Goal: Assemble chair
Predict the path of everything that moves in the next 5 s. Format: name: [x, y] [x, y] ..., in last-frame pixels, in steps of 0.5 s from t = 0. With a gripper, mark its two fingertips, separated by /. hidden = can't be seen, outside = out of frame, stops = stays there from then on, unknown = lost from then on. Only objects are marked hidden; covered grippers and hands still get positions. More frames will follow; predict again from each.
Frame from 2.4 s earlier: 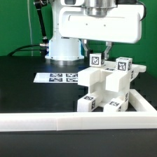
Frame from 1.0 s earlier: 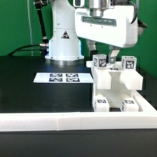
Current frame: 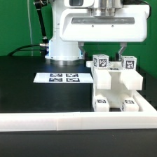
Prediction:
gripper: [88, 59]/[115, 60] [88, 60]/[113, 59] [94, 60]/[106, 59] [95, 60]/[107, 60] [97, 59]/[107, 61] [100, 59]/[107, 61] [102, 59]/[105, 62] [97, 58]/[113, 63] [93, 59]/[117, 61] [90, 60]/[117, 61] [88, 61]/[114, 60]

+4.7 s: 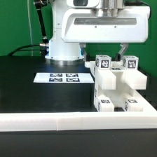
gripper: [90, 61]/[116, 61] [93, 61]/[110, 61] [96, 61]/[107, 61] [97, 60]/[108, 61] [98, 60]/[106, 62] [100, 60]/[105, 62] [100, 59]/[106, 62] [96, 58]/[114, 62] [91, 59]/[116, 61] [89, 60]/[116, 61] [94, 61]/[111, 61]

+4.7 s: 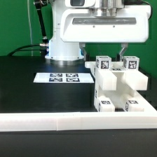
gripper: [89, 60]/[116, 61] [97, 60]/[108, 61] [98, 60]/[109, 61] [100, 60]/[107, 62] [102, 60]/[105, 62] [100, 59]/[109, 63] [95, 59]/[116, 63] [91, 60]/[117, 61] [93, 61]/[114, 61] [97, 61]/[109, 61] [98, 60]/[110, 60]

